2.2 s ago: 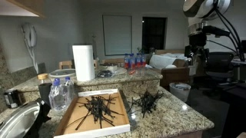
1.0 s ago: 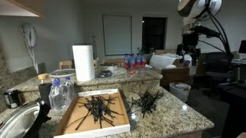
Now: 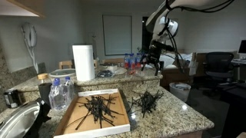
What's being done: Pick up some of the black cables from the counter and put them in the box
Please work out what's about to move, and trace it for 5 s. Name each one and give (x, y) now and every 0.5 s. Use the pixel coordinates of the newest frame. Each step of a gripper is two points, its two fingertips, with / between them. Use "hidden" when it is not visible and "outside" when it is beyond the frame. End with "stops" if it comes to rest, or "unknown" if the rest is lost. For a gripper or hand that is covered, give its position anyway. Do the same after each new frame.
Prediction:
gripper: (156, 76)/(143, 72) (155, 80)/(142, 75) (153, 88)/(141, 84) (153, 97)/(141, 94) (156, 101)/(144, 98) (152, 101)/(142, 98) (147, 101)/(143, 100) (146, 103)/(145, 103) (147, 103)/(145, 103) (147, 103)/(144, 102) (146, 102)/(144, 102)

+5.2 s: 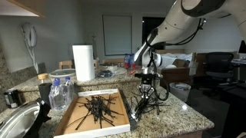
gripper: (145, 102)/(144, 102) (146, 94)/(145, 93) (148, 83)/(147, 83) (149, 75)/(148, 75) (149, 80)/(143, 79) (153, 90)/(142, 88) (151, 97)/(138, 94) (152, 101)/(139, 99) (151, 102)/(140, 100) (147, 101)/(141, 100) (143, 100)/(141, 100)

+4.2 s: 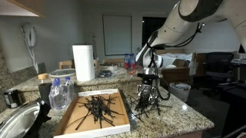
small bunch of black cable ties: (144, 101) (143, 101) (142, 101) (142, 101) (142, 101) (142, 100) (141, 98) (142, 92) (139, 86) (127, 84) (115, 87)
gripper: (149, 102)/(140, 100) (145, 101)/(142, 100) (142, 100)/(141, 100) (144, 101)/(139, 100) (142, 101)/(140, 100) (142, 100)/(141, 100) (142, 96)/(142, 96) (144, 86)/(143, 86) (140, 79)/(139, 79) (127, 70)/(126, 70) (116, 73)/(114, 73)

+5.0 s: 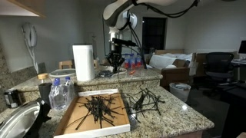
small bunch of black cable ties: (115, 87) (109, 101) (104, 112) stops
gripper: (116, 73)/(114, 73) (111, 77)/(110, 77) (114, 78)/(108, 78) (124, 75)/(116, 75) (138, 81)/(130, 80) (145, 86)/(136, 84) (144, 87)/(134, 85) (142, 94)/(130, 92) (146, 98)/(134, 95) (145, 101)/(133, 98) (143, 103)/(133, 99)

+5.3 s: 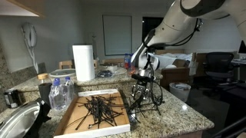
gripper: (141, 102)/(134, 100) (138, 102)/(136, 102) (138, 103)/(136, 102) (141, 102)/(134, 99) (143, 101)/(132, 98) (146, 104)/(134, 101) (144, 105)/(135, 102) (137, 103)/(134, 102) (134, 102)/(134, 102) (136, 103)/(133, 101) (139, 98)/(131, 94)

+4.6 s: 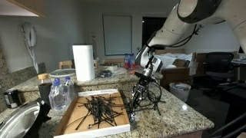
gripper: (136, 102)/(133, 100) (139, 98)/(130, 93) (143, 102)/(131, 95) (139, 103)/(133, 99) (137, 103)/(133, 100) (140, 103)/(131, 97) (139, 102)/(129, 96) (138, 102)/(130, 98) (137, 103)/(134, 102) (136, 102)/(135, 102) (136, 96)/(136, 96)

